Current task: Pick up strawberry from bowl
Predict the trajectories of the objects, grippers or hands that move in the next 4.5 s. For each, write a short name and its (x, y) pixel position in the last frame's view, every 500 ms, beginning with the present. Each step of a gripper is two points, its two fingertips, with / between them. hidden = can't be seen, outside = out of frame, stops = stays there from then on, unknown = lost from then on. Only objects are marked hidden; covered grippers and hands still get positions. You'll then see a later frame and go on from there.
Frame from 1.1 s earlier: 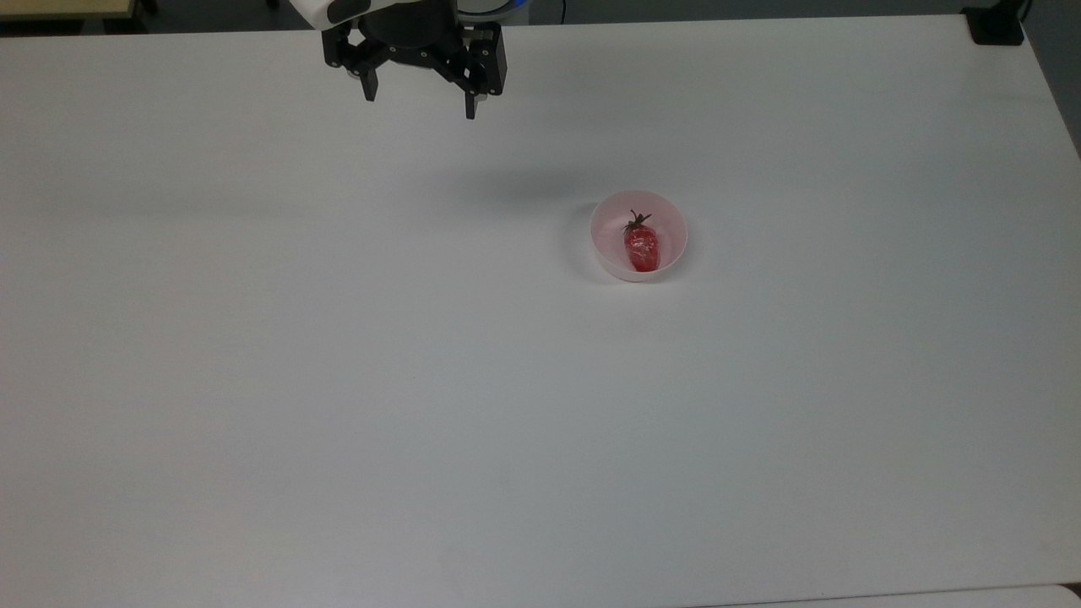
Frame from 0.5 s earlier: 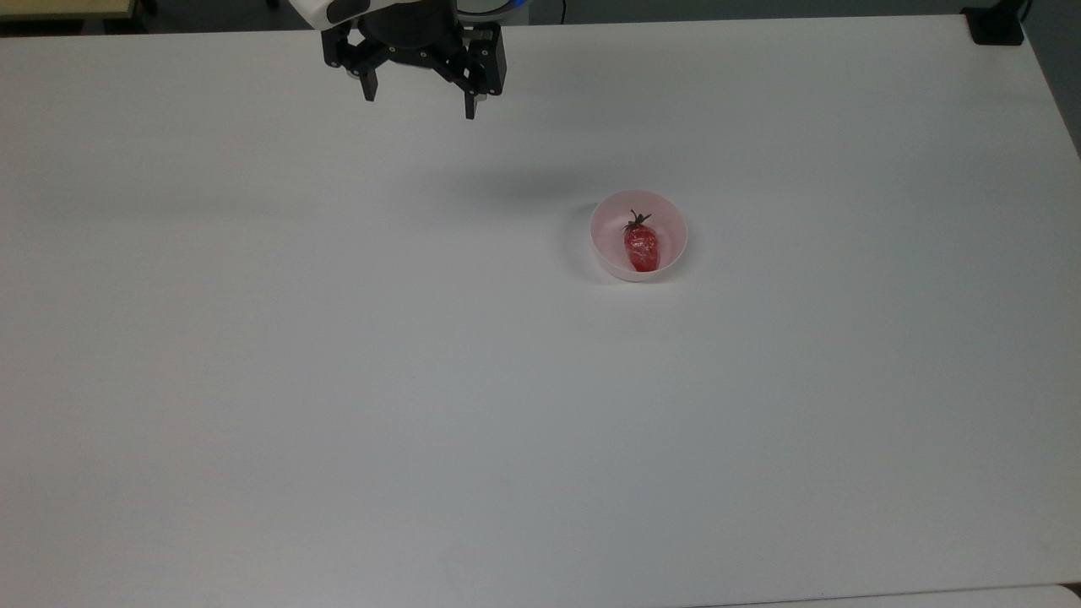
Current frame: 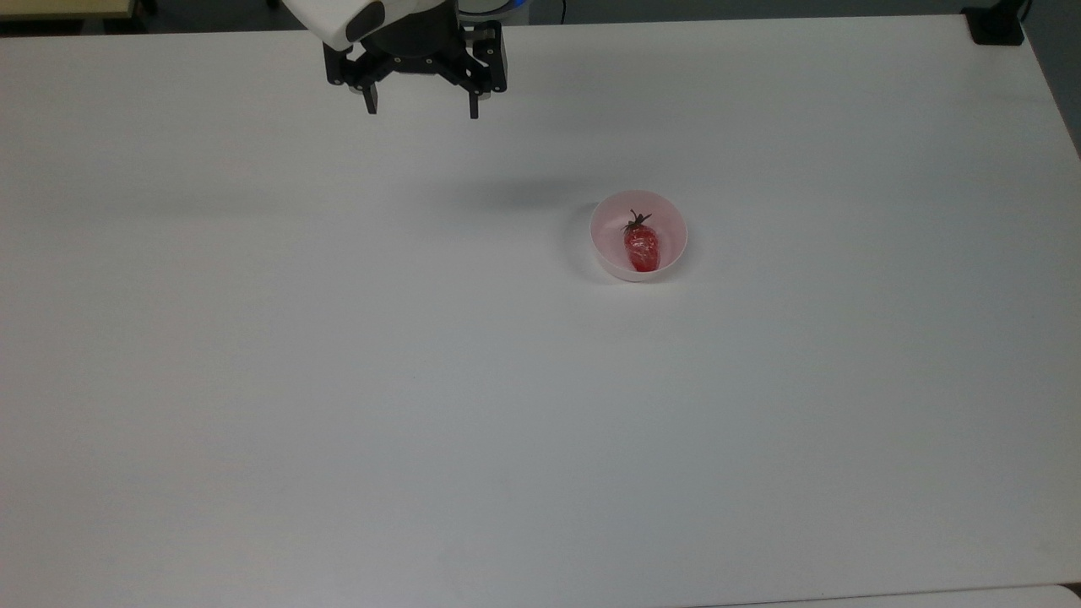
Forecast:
red strawberry: (642, 245) (642, 245) (642, 245) (642, 245) (642, 245) (642, 245) (645, 243) (651, 245) (542, 262) (442, 293)
gripper: (379, 107)/(470, 111) (428, 178)/(513, 167) (501, 204)/(578, 182) (596, 219)/(651, 203) (621, 240)/(670, 225) (622, 238)/(670, 223) (618, 247)/(661, 234) (632, 244)/(659, 236) (562, 252)/(595, 246) (397, 295)/(432, 291)

